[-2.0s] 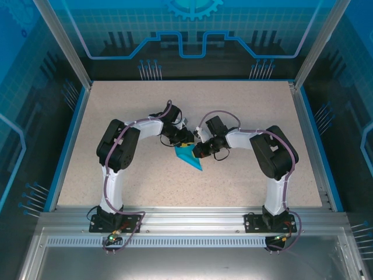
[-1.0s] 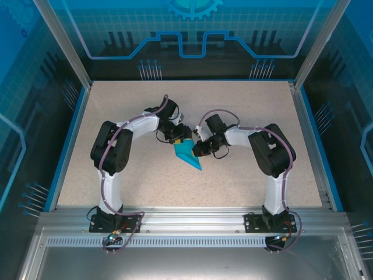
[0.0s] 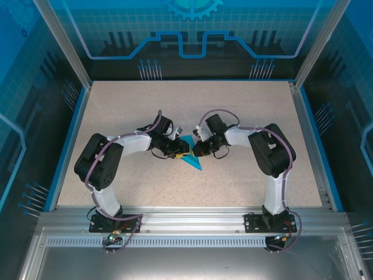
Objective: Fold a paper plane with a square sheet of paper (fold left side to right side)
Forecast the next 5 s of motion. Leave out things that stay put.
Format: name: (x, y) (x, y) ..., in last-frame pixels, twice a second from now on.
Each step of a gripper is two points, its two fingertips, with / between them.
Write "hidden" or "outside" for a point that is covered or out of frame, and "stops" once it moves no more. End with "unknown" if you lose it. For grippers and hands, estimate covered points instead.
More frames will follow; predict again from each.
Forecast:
robot's left gripper: (185, 155)/(190, 153) (184, 159)/(188, 157) (184, 159)/(188, 157) (184, 159)/(188, 157) (184, 159)/(188, 157) (184, 158)/(189, 157) (185, 158)/(189, 156) (189, 156)/(193, 155) (192, 164)/(194, 164) (192, 164)/(194, 163) (184, 156)/(185, 156)
robot's right gripper: (193, 155)/(193, 155) (193, 155)/(193, 155) (198, 151)/(202, 150) (191, 164)/(194, 164) (192, 168)/(195, 168) (193, 168)/(196, 168) (198, 169)/(199, 169) stops

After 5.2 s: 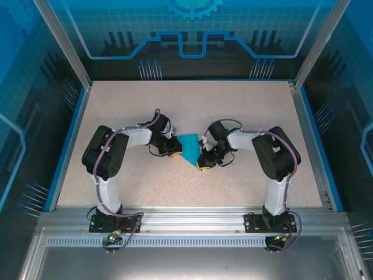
robot's left gripper: (179, 153)/(181, 152) (186, 152)/(188, 151) (194, 157)/(196, 157) (195, 158)/(197, 157) (196, 157)/(199, 157) (182, 143)/(193, 140) (173, 154)/(184, 150) (176, 155)/(187, 150) (184, 155)/(192, 151) (187, 152)/(191, 149) (188, 149)/(192, 147)
robot's right gripper: (199, 168)/(199, 168) (202, 168)/(202, 168) (202, 168)/(202, 168) (206, 170)/(206, 170) (215, 173)/(215, 173) (209, 157)/(215, 157) (196, 155)/(201, 154) (200, 154)/(200, 154) (201, 153)/(201, 153) (204, 149)/(212, 147) (195, 167)/(204, 160)

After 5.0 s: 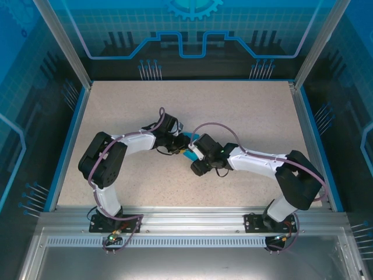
robot's left gripper: (188, 149)/(192, 147) (189, 146)/(193, 143) (188, 145)/(192, 143) (179, 142)/(187, 137) (174, 150)/(181, 145) (184, 156)/(189, 153) (190, 152)/(194, 150) (192, 152)/(197, 149) stops
robot's right gripper: (196, 168)/(204, 160) (196, 166)/(204, 159) (198, 164)/(202, 160) (199, 162)/(201, 161) (202, 162)/(203, 162) (205, 161)/(206, 161) (205, 161)/(206, 161) (206, 159)/(207, 159) (204, 159)/(208, 158) stops

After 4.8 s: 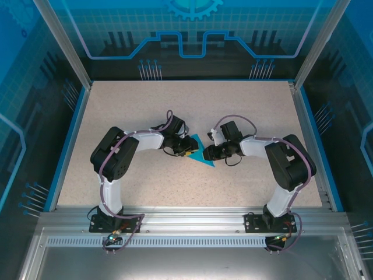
robot's left gripper: (193, 152)/(198, 150) (193, 152)/(199, 149) (193, 152)/(199, 149) (192, 152)/(199, 149) (192, 152)/(199, 149) (192, 152)/(199, 149) (192, 152)/(199, 149) (188, 144)/(195, 140) (190, 151)/(197, 147) stops

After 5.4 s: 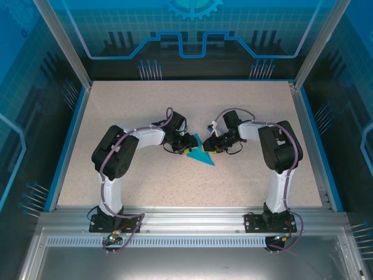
robot's right gripper: (202, 151)/(204, 151) (202, 148)/(204, 149) (203, 149)/(203, 149) (202, 149)/(205, 149) (202, 153)/(206, 153) (202, 154)/(203, 154) (201, 155)/(203, 155) (201, 154)/(205, 153) (202, 159)/(206, 158) stops

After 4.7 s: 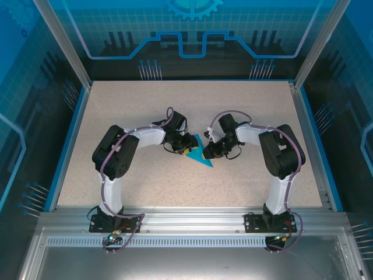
robot's left gripper: (190, 151)/(196, 148) (190, 151)/(196, 148) (190, 151)/(196, 148) (190, 151)/(196, 148) (190, 151)/(196, 148) (190, 151)/(196, 148) (190, 151)/(196, 148) (188, 149)/(195, 146) (198, 145)/(204, 142) (197, 149)/(204, 146) (197, 149)/(203, 146)
robot's right gripper: (203, 158)/(204, 158) (203, 158)/(206, 157) (203, 154)/(206, 154) (204, 155)/(204, 155) (204, 154)/(205, 154) (205, 155)/(206, 155) (205, 154)/(206, 154) (205, 154)/(206, 154) (205, 154)/(206, 154) (205, 154)/(206, 154) (209, 149)/(212, 149)

